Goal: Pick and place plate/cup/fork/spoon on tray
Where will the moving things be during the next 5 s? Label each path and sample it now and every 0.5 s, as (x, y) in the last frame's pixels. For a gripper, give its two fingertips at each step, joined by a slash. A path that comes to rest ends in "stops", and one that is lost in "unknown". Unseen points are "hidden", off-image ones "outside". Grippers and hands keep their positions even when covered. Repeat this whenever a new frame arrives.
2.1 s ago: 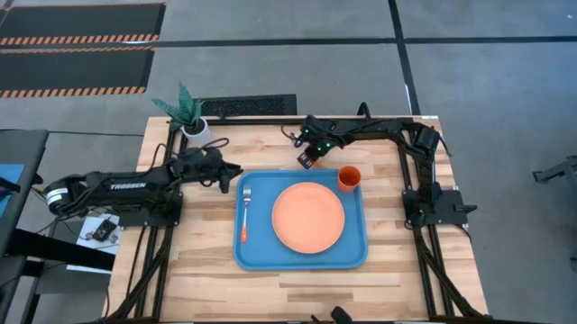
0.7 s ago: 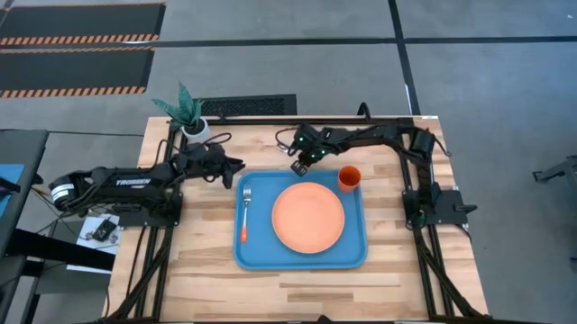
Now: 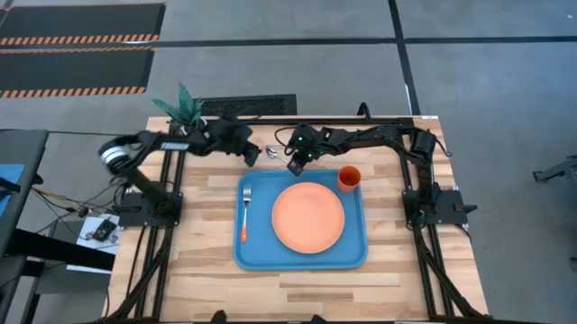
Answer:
spoon with orange handle: (283, 159) (283, 159) (282, 159) (278, 153) (270, 147) (263, 154) (255, 162) (254, 177) (257, 198) (259, 215) (259, 214)
robot's left gripper: (258, 148)/(261, 151) (262, 145)/(267, 150) (266, 147)/(270, 150) (263, 141)/(263, 141) (256, 134)/(256, 134) (258, 119)/(258, 119) (247, 133)/(247, 133) (240, 164)/(240, 164) (255, 188)/(255, 188) stops
robot's right gripper: (291, 160)/(293, 158) (290, 160)/(292, 158) (290, 160)/(292, 157) (290, 160)/(292, 158) (291, 152)/(293, 149) (307, 139)/(309, 136) (328, 134)/(329, 132) (340, 143)/(341, 140) (342, 161)/(343, 158) stops

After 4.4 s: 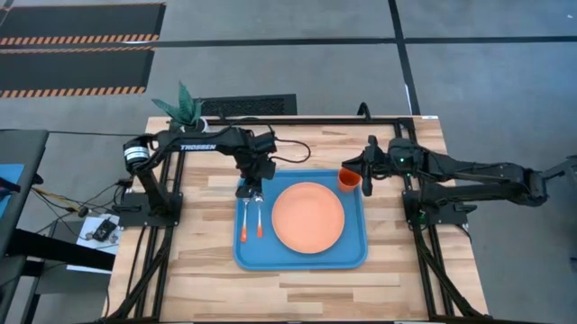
spoon with orange handle: (259, 215) (259, 214) (259, 213) (261, 212) (261, 211) (264, 210) (268, 210) (269, 210) (267, 211) (264, 213) (263, 215)

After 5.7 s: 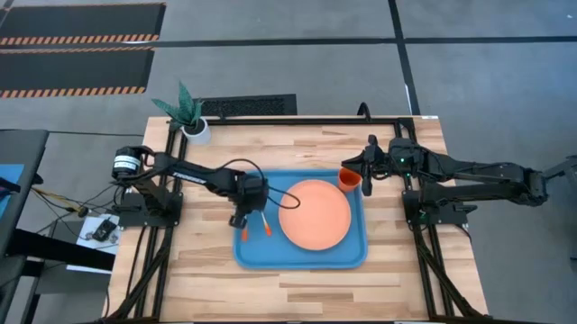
robot's left gripper: (252, 208)/(252, 208) (257, 198)/(257, 198) (258, 189)/(258, 189) (266, 195)/(266, 195) (269, 207)/(269, 207) (270, 205)/(270, 205) (255, 202)/(255, 202) stops

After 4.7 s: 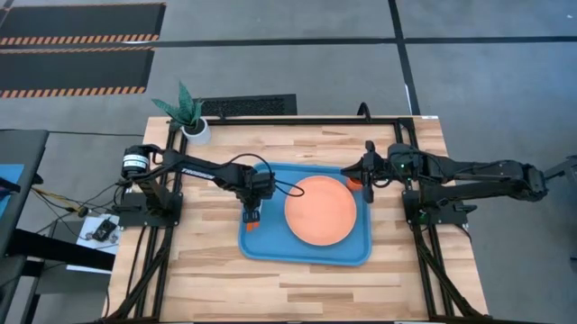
orange cup: (358, 177) (358, 177) (358, 177) (358, 177) (358, 177) (358, 177) (357, 177) (353, 174) (350, 173) stops
robot's left gripper: (257, 203)/(257, 203) (259, 205)/(259, 205) (260, 206)/(260, 206) (261, 204)/(261, 204) (236, 213)/(236, 213) (238, 215)/(238, 215) (237, 219)/(237, 219) (237, 221)/(237, 221) (232, 218)/(232, 218) (230, 209)/(230, 209) (232, 198)/(232, 198)
robot's right gripper: (341, 173)/(341, 170) (341, 174)/(341, 171) (341, 173)/(341, 170) (345, 180)/(345, 178) (372, 218)/(372, 217) (372, 210)/(373, 209) (369, 209)/(369, 209) (364, 202)/(364, 201) (363, 201)/(363, 201) stops

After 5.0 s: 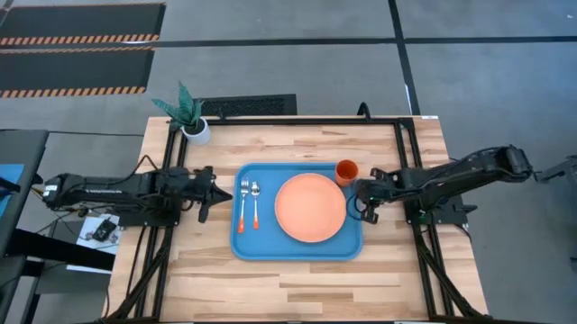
robot's left gripper: (232, 198)/(232, 198) (236, 184)/(236, 184) (236, 176)/(236, 176) (236, 173)/(236, 173) (231, 172)/(231, 172) (225, 179)/(225, 179) stops
robot's right gripper: (360, 199)/(360, 199) (340, 191)/(340, 191) (335, 182)/(335, 181) (347, 182)/(347, 182) (359, 181)/(359, 180) (361, 176)/(361, 176) (360, 178)/(360, 176) stops

